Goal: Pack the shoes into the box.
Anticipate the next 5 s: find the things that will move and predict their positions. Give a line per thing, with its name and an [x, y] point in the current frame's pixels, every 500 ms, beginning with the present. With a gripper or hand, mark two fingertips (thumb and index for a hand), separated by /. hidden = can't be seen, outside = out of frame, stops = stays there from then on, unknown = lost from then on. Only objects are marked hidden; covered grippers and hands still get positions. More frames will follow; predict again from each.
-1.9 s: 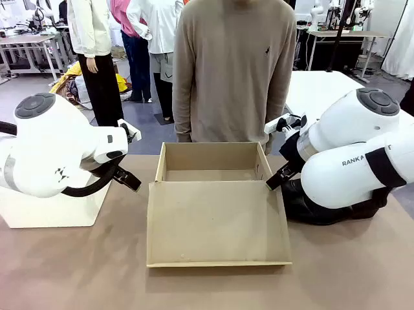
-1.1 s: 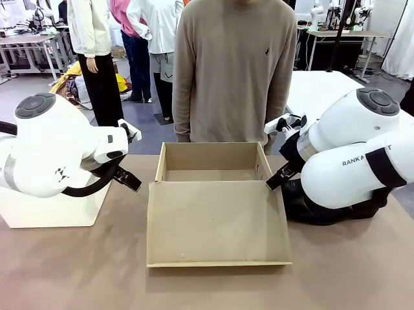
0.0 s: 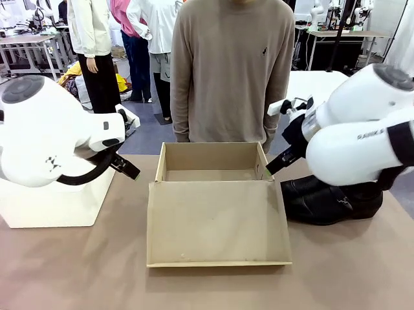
white tissue paper: [57, 161] [57, 161] [57, 161] [57, 161] [57, 161] [57, 161] [57, 161] [61, 155] [87, 127] [141, 113] [183, 123]
hand on the left: outside outside outside outside outside [170, 144]/[165, 151] [143, 118]/[136, 125] [101, 127]/[95, 129] [105, 73]/[100, 68] [151, 67]/[152, 62] [183, 80]/[190, 60]
hand on the right: outside outside outside outside outside outside outside outside [243, 141]/[246, 150] [237, 128]/[236, 136] [238, 133]/[236, 142]
robot's left gripper: [136, 178]/[115, 164] [129, 159]/[108, 141] [128, 146]/[113, 126] [121, 138]/[115, 118] [113, 129]/[109, 111] [114, 120]/[111, 102] stops
robot's right gripper: [289, 160]/[267, 173] [302, 140]/[280, 153] [303, 134]/[286, 148] [305, 120]/[296, 136] [303, 114]/[297, 130] [302, 114]/[298, 129] [303, 115]/[298, 130] [304, 115]/[299, 131] [316, 107]/[313, 125] [330, 101]/[330, 122] [336, 108]/[339, 127]

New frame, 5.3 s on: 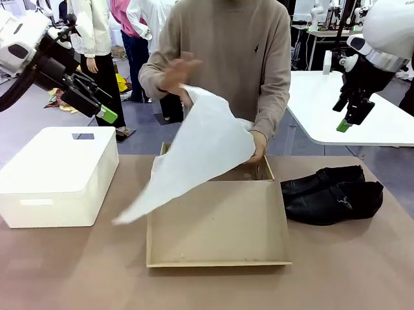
white tissue paper: [197, 150] [194, 173] [202, 168] [215, 196] [219, 201] [225, 202] [223, 203] [219, 201] stops
hand on the left: [190, 105]/[201, 63] [222, 113]/[233, 114] [218, 90]/[227, 95] [220, 111]/[224, 120] [217, 147]/[211, 162] [198, 190]/[185, 205] [178, 204]/[164, 214] [165, 206]/[157, 218] [187, 198]/[179, 217] [218, 189]/[206, 215] [223, 183]/[217, 208]
hand on the right: [246, 151]/[245, 163] [246, 151]/[251, 162] [249, 159]/[259, 165] [249, 167]/[264, 170] [232, 160]/[246, 166] [212, 155]/[219, 161] [224, 172]/[230, 178] [224, 176]/[231, 182] [210, 166]/[215, 174] [193, 154]/[196, 165] [214, 156]/[219, 161]
robot's right gripper: [336, 112]/[339, 130] [336, 108]/[339, 127] [337, 113]/[342, 132] [338, 126]/[345, 144] [338, 138]/[345, 155] [337, 141]/[345, 158] [336, 142]/[344, 159] [334, 150]/[342, 167] [335, 154]/[342, 171] [333, 160]/[341, 177] [331, 164]/[339, 180]

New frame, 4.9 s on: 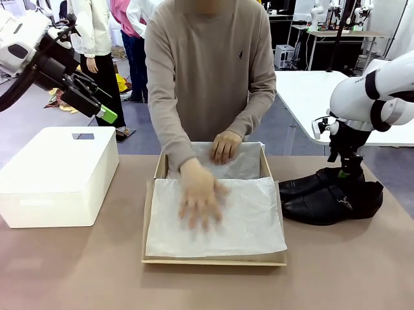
black leather shoe: [322, 183] [322, 183] [323, 184] [323, 184] [325, 178] [329, 160] [335, 138] [317, 133] [307, 130] [305, 131] [289, 135]
hand on the left: [228, 192]/[219, 221] [203, 148]/[206, 157] [194, 139]/[197, 144] [190, 139]/[188, 144] [189, 143]/[184, 148] [193, 149]/[188, 155] outside outside outside outside outside
hand on the right: [212, 157]/[217, 163] [222, 150]/[226, 156] [238, 153]/[243, 159] [256, 159]/[260, 165] [267, 163]/[271, 169] outside outside outside outside outside outside
robot's right gripper: [331, 163]/[339, 180] [331, 167]/[339, 183] [332, 174]/[337, 184] [334, 179]/[335, 181] [336, 176]/[336, 177] [345, 153]/[345, 153] [351, 133]/[351, 134] [335, 123]/[335, 124] [323, 124]/[324, 124] [324, 124]/[324, 125] [303, 128]/[303, 129]

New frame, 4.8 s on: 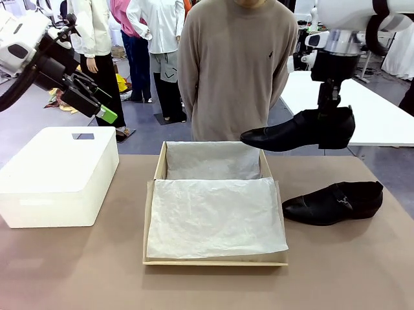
black leather shoe: [301, 131] [272, 140] [242, 149] [222, 156] [218, 159] [214, 162] [216, 168] [220, 174] stops
robot's right gripper: [317, 125]/[317, 126] [280, 133]/[280, 134] [251, 141]/[251, 142] [242, 151]/[242, 151] [235, 154]/[235, 155] [232, 156]/[232, 157] [234, 163]/[234, 163] [236, 163]/[234, 167] [240, 146]/[237, 156] [243, 138]/[240, 150] [243, 140]/[240, 152]

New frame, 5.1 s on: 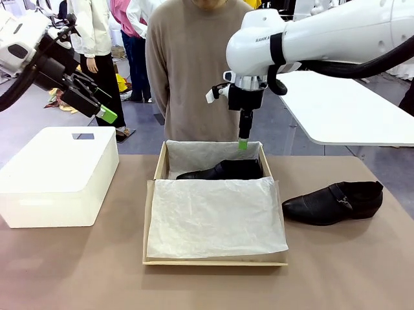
black leather shoe: [221, 177] [221, 177] [221, 177] [221, 177] [221, 177] [221, 177] [221, 177] [221, 177] [219, 155] [215, 145] [212, 153]
hand on the left: outside outside outside outside outside [174, 152]/[169, 158] [178, 153]/[173, 159] [181, 151]/[175, 156] [193, 126]/[196, 121] [206, 135]/[205, 134] [198, 148]/[188, 155]
hand on the right: outside outside outside outside outside [243, 116]/[248, 122] [234, 127]/[237, 132] [230, 152]/[229, 154] [228, 137]/[229, 140] [224, 124]/[228, 127] [220, 140]/[226, 144]
robot's right gripper: [244, 138]/[241, 149] [273, 122]/[274, 136] [306, 123]/[310, 139] [317, 133]/[322, 148] [316, 132]/[321, 147] [316, 132]/[321, 147] [328, 132]/[335, 148] [348, 142]/[359, 160] [355, 150]/[366, 169] [355, 150]/[366, 168] [354, 156]/[365, 174]

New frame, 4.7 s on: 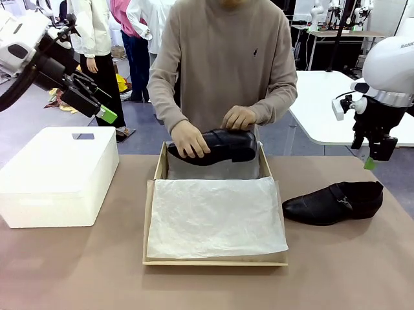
white tissue paper: [217, 200] [217, 200] [217, 200] [216, 190] [216, 192] [216, 199] [216, 205] stops
black leather shoe: [213, 147] [212, 158] [212, 167] stops
black leather shoe: [334, 203] [334, 203] [334, 203] [334, 203] [334, 203] [334, 203] [334, 203] [334, 203] [334, 203] [337, 194] [343, 175]
hand on the left: [209, 152]/[202, 156] [191, 145]/[180, 155] [179, 141]/[167, 151] [178, 126]/[173, 133] [186, 133]/[181, 143] [198, 148]/[190, 160] [209, 162]/[199, 177] [200, 150]/[194, 165] [196, 135]/[195, 145] [192, 130]/[192, 135] [184, 142]/[180, 148]
hand on the right: [223, 126]/[228, 129] [218, 150]/[225, 154] [215, 171]/[224, 175] [244, 134]/[240, 139] [242, 135]/[239, 144] [231, 150]/[234, 161] [221, 164]/[228, 178] [227, 158]/[234, 175] [245, 149]/[250, 163] [261, 143]/[265, 152] outside
robot's right gripper: [355, 151]/[366, 169] [354, 162]/[365, 180] [353, 170]/[364, 188] [351, 170]/[362, 188] [351, 173]/[361, 189] [349, 178]/[358, 194] [347, 182]/[357, 198] [347, 191]/[353, 201] [350, 196]/[352, 198] [353, 194]/[354, 194] [364, 172]/[364, 173]

